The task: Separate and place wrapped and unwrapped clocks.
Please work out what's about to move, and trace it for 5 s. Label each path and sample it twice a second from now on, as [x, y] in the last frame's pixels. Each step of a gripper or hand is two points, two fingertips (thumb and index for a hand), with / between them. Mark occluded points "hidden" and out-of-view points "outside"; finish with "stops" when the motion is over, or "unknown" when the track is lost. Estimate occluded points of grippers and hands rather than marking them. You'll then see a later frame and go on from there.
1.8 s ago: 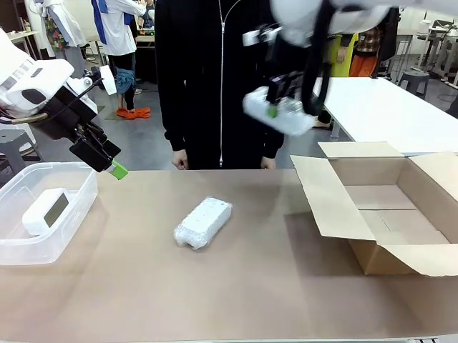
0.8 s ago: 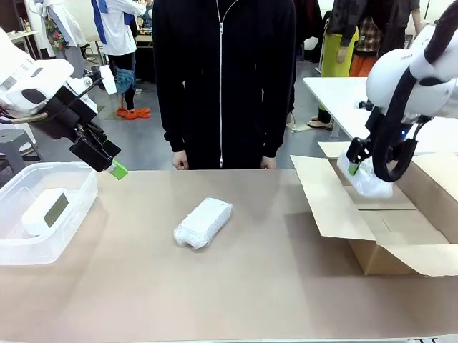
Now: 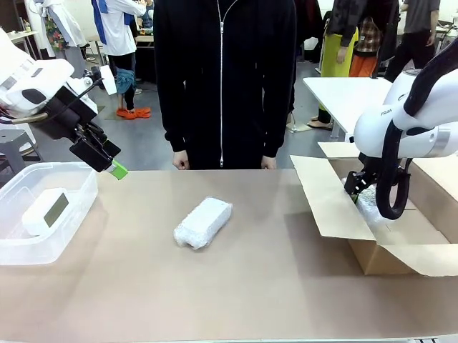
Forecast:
robot's right gripper: [380, 196]/[353, 201] [386, 192]/[357, 197] [398, 166]/[365, 169] [416, 129]/[379, 132] [416, 129]/[379, 132] [416, 129]/[379, 132] [416, 129]/[379, 132] [345, 110]/[317, 117] [292, 126]/[276, 142] [311, 160]/[305, 183] [314, 159]/[308, 183]

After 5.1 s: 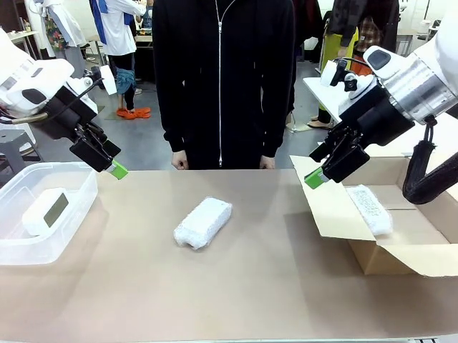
hand on the right: [261, 169]/[266, 170] [250, 142]/[255, 146] [211, 130]/[215, 148] [209, 132]/[217, 152] [215, 131]/[224, 151] [223, 131]/[230, 150] [230, 131]/[237, 149] stops
robot's right gripper: [314, 160]/[309, 184] [314, 160]/[309, 184] [314, 160]/[309, 184] [314, 160]/[309, 184] [303, 153]/[302, 180] [206, 149]/[218, 175] [192, 179]/[211, 202] [193, 185]/[212, 208] [190, 202]/[213, 222] [194, 204]/[218, 221] [195, 210]/[220, 225]

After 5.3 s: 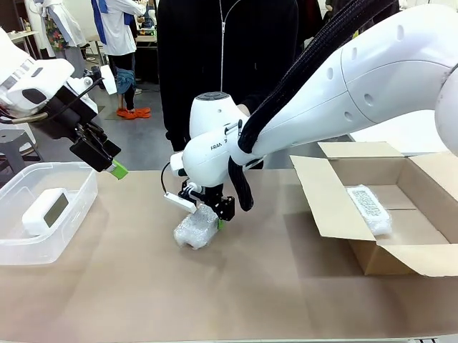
bubble-wrapped clock: [201, 224] [203, 224] [210, 194] [216, 166] [217, 151] [216, 154] [216, 154] [216, 154] [316, 123] [385, 159] [416, 183]
hand on the right: [228, 129]/[235, 146] [228, 129]/[235, 146] [252, 133]/[259, 144] [270, 143]/[276, 147] [263, 168]/[267, 169] stops
robot's right gripper: [196, 214]/[219, 226] [201, 218]/[213, 225] [200, 201]/[221, 214] [211, 155]/[232, 172] [211, 140]/[232, 160] [211, 142]/[232, 162] [211, 142]/[232, 162] [212, 142]/[233, 162] [306, 112]/[312, 132] [404, 142]/[391, 155] [432, 176]/[404, 178]

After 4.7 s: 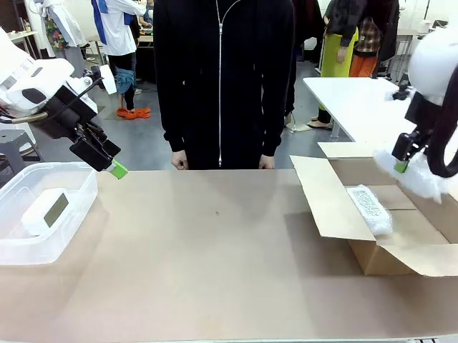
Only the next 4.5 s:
bubble-wrapped clock: [413, 174] [418, 189] [414, 207] stops
robot's right gripper: [422, 160]/[400, 169] [431, 182]/[400, 184] [431, 181]/[395, 182] [429, 173]/[393, 175] [449, 130]/[411, 135] [451, 127]/[412, 132] stops

